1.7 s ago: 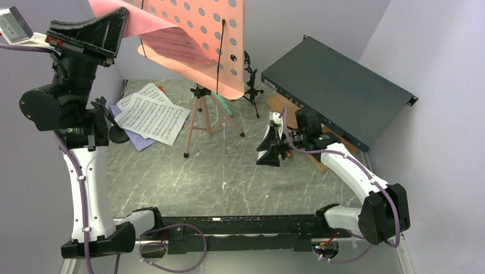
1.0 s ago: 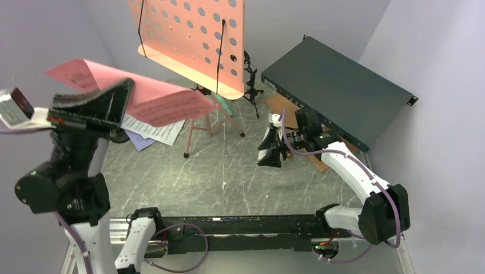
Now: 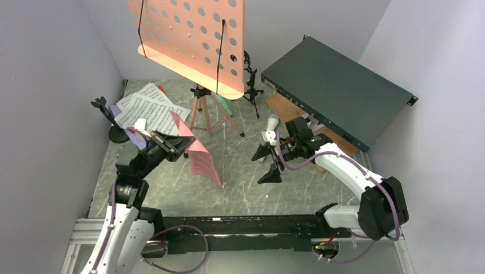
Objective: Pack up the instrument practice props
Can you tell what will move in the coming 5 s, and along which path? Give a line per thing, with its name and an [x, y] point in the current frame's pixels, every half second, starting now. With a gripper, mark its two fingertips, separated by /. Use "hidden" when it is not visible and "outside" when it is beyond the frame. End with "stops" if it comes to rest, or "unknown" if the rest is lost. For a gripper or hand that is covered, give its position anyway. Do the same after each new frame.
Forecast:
pink sheet of music: [197, 149] [216, 156] [233, 161] [240, 161] [245, 167] [245, 172] [244, 173] [244, 174] [243, 176] [243, 176] [238, 168]
robot's left gripper: [194, 137]/[194, 137] [227, 149]/[227, 149] [239, 138]/[239, 138] [246, 138]/[246, 138] [230, 140]/[243, 132] [216, 151]/[235, 157] [210, 159]/[227, 170] [200, 161]/[219, 170] [202, 157]/[217, 161] [217, 159]/[223, 164] [218, 162]/[218, 162]
robot's right gripper: [258, 182]/[252, 160] [254, 181]/[249, 160] [251, 172]/[251, 152] [249, 154]/[252, 147] [253, 151]/[253, 151] [254, 158]/[254, 157] [254, 160]/[254, 159] stops

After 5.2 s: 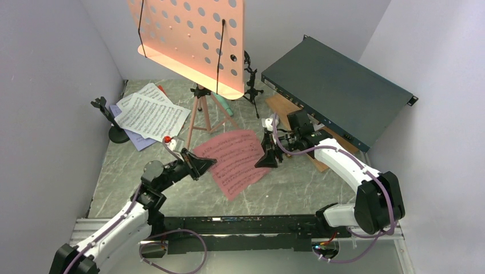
pink sheet of music: [234, 162] [217, 156] [196, 148] [176, 127] [164, 119] [155, 113] [157, 114] [162, 121] stops
robot's left gripper: [215, 159]/[215, 159] [202, 154]/[202, 154] [185, 151]/[185, 151] [167, 125]/[167, 125] [149, 118]/[149, 118] [138, 115]/[138, 115] [133, 107]/[135, 105] [117, 110]/[133, 97] [154, 117]/[169, 114] [183, 120]/[196, 124] [189, 117]/[200, 119]

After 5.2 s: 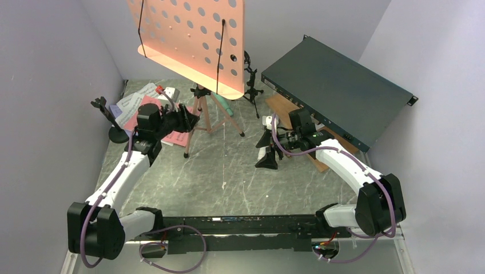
pink perforated tripod music stand: [196, 59] [198, 59] [199, 59] [200, 59] [201, 59] [203, 61] [203, 61] [203, 62] [200, 66] [201, 68] [203, 69]
robot's left gripper: [191, 116]/[199, 117] [199, 117]/[202, 118] [195, 122]/[205, 125] [192, 122]/[205, 127] [197, 122]/[199, 123] [194, 119]/[206, 125] [200, 122]/[205, 125] [202, 125]/[204, 126] [207, 143]/[209, 144] [204, 142]/[212, 146] [194, 139]/[208, 148]
robot's right gripper: [255, 165]/[256, 147] [255, 165]/[256, 147] [255, 165]/[256, 147] [255, 165]/[256, 147] [256, 166]/[256, 147] [251, 155]/[253, 134] [224, 130]/[229, 111] [222, 116]/[223, 114] [224, 129]/[224, 126] [226, 130]/[226, 128] [227, 132]/[227, 129]

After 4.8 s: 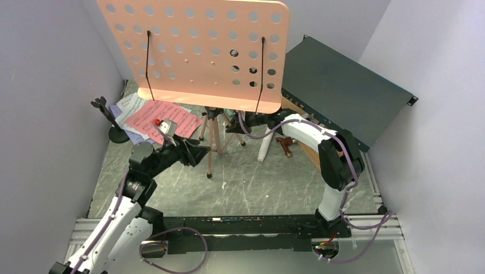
robot's left gripper: [199, 141]/[209, 147] [193, 125]/[207, 135] [191, 110]/[199, 117] [197, 109]/[202, 117] [207, 114]/[207, 115] [204, 114]/[204, 114] [192, 114]/[195, 110] [200, 122]/[204, 119] [200, 113]/[201, 110] [201, 119]/[202, 117] [198, 122]/[200, 119]

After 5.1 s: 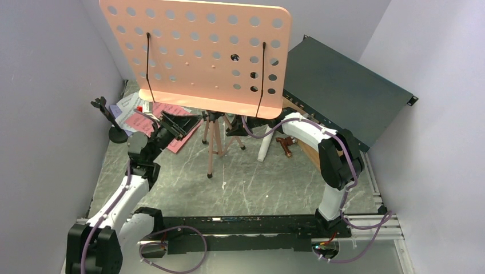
robot's left gripper: [199, 119]/[201, 116] [201, 112]/[203, 108] [203, 111]/[203, 110] [198, 116]/[202, 112] [201, 116]/[203, 113] [196, 131]/[202, 129] [187, 118]/[202, 130] [196, 109]/[206, 121] [202, 112]/[208, 120] [201, 111]/[207, 118] [205, 115]/[205, 115]

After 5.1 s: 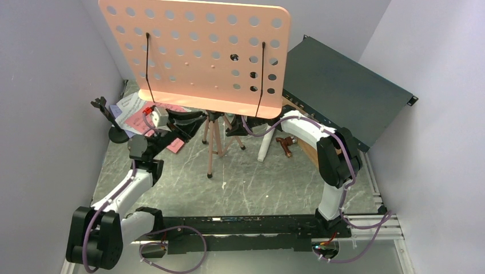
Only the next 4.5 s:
pink perforated tripod music stand: [203, 70] [203, 70] [205, 72] [210, 66] [215, 59] [210, 59] [203, 61] [193, 70] [190, 77] [191, 77]
robot's left gripper: [202, 112]/[205, 116] [192, 124]/[202, 133] [210, 141]/[214, 145] [217, 140]/[217, 140] [219, 134]/[219, 134] [220, 134]/[220, 134] [217, 139]/[217, 139] [214, 143]/[216, 145] [204, 145]/[213, 153] [185, 134]/[200, 148]
robot's right gripper: [226, 136]/[226, 133] [226, 136]/[226, 134] [226, 137]/[226, 134] [226, 136]/[225, 134] [225, 132]/[225, 130] [222, 131]/[223, 129] [219, 135]/[220, 133] [217, 139]/[217, 137] [214, 143]/[214, 140] [213, 142]/[213, 140]

